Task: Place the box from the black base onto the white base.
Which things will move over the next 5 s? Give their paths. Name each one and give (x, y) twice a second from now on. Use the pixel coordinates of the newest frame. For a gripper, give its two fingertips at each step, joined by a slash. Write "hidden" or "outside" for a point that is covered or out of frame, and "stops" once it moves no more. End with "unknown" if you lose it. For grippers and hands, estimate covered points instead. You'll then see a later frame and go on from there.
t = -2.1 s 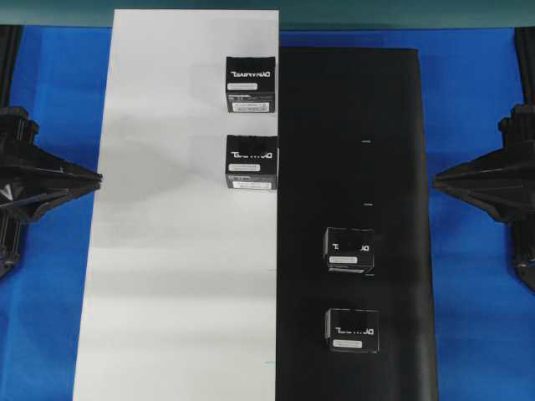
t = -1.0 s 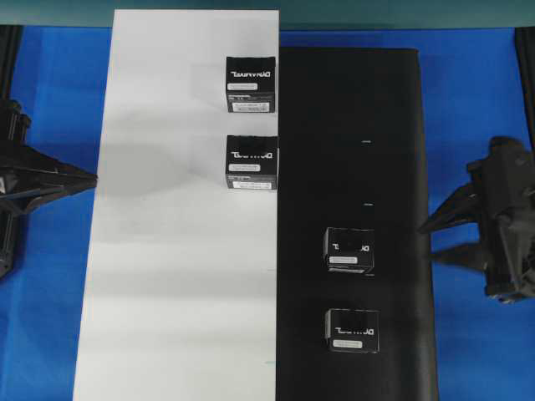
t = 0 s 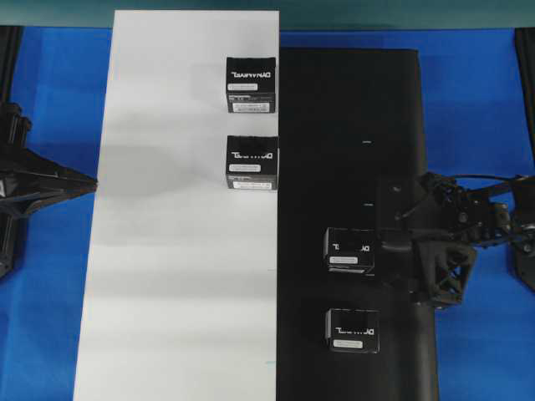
black Dynamixel box: (349, 250) (349, 250) (350, 250) (353, 249) (340, 242) (315, 240) (287, 241) (260, 241) (249, 244) stops
robot's left gripper: (91, 179)/(91, 179) (91, 184)/(91, 184) (90, 185)/(90, 185) (91, 187)/(91, 187) (89, 187)/(89, 187) (88, 187)/(88, 187) stops
robot's right gripper: (385, 288)/(384, 229) (360, 281)/(361, 224) (344, 281)/(346, 224) (346, 273)/(348, 242) (343, 267)/(345, 231) (295, 267)/(298, 224) (260, 264)/(264, 220) (251, 269)/(256, 227) (244, 273)/(249, 231) (245, 273)/(249, 231) (238, 276)/(242, 207)

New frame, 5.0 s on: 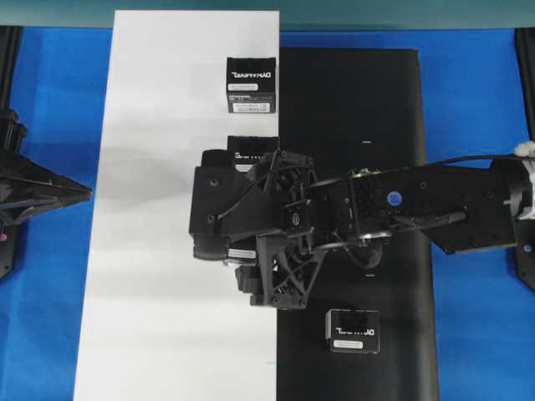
robot's right gripper: (238, 276)/(242, 208) (240, 289)/(242, 215) (314, 290)/(314, 216) (393, 279)/(387, 208) (440, 272)/(430, 203) (460, 259)/(452, 192) stops

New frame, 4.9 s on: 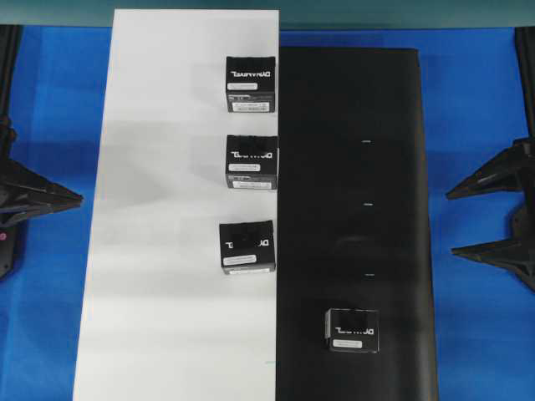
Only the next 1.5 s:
robot's right gripper: (460, 258)/(451, 192) (469, 258)/(460, 193) (474, 258)/(464, 194) (476, 256)/(466, 192)

